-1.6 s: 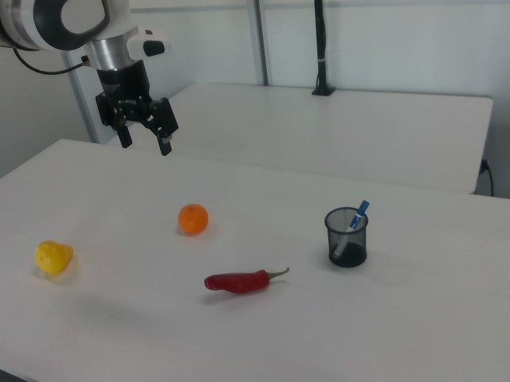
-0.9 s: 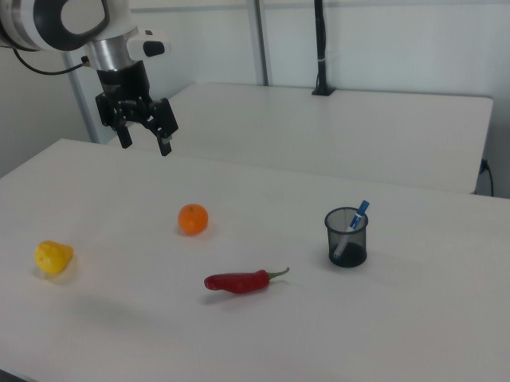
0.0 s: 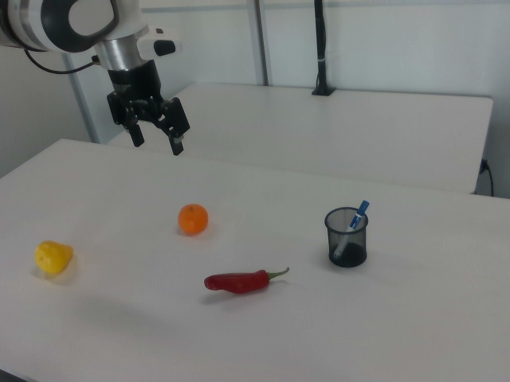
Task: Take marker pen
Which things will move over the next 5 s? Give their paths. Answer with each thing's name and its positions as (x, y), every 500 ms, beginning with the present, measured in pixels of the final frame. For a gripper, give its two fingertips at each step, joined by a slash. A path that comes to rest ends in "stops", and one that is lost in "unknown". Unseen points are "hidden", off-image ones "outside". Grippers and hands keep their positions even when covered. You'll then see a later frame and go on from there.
gripper: (179, 154)/(143, 148) (215, 137)/(180, 129) (260, 134)/(226, 125) (312, 143)/(282, 129) (340, 159)/(316, 147) (358, 175)/(338, 163) (368, 194)/(348, 181) (376, 208)/(357, 195) (380, 214)/(360, 202) (380, 214)/(360, 201) (375, 214)/(364, 207)

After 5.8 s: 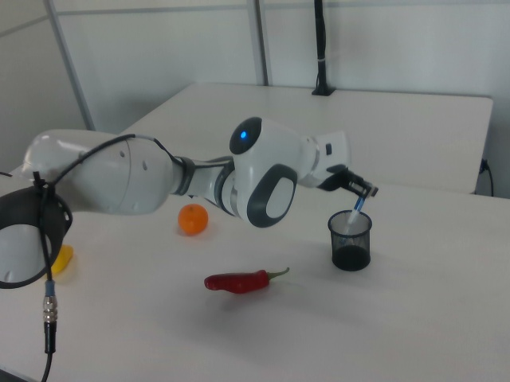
blue and white marker pen: (354, 216) (356, 175) (305, 172) (239, 180) (179, 196) (128, 227) (122, 239) (127, 245) (133, 250) stops
gripper: (373, 194)/(368, 191) (377, 146)/(372, 143) (343, 132)/(337, 129) (273, 148)/(268, 145) (199, 183)/(194, 181) (150, 218)/(144, 216) (143, 238)/(138, 236) (153, 239)/(148, 237) (156, 238)/(151, 236) (163, 238)/(146, 231) (167, 220)/(141, 210)

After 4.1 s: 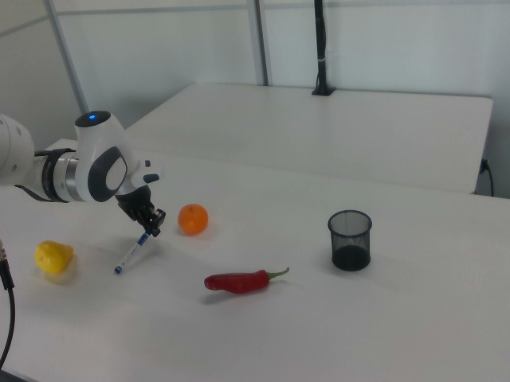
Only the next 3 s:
gripper: (157, 238)/(152, 236) (165, 237)/(145, 229) (165, 213)/(139, 204) (134, 174)/(109, 164) (122, 163)/(96, 150) (143, 149)/(108, 139) (156, 144)/(120, 136)

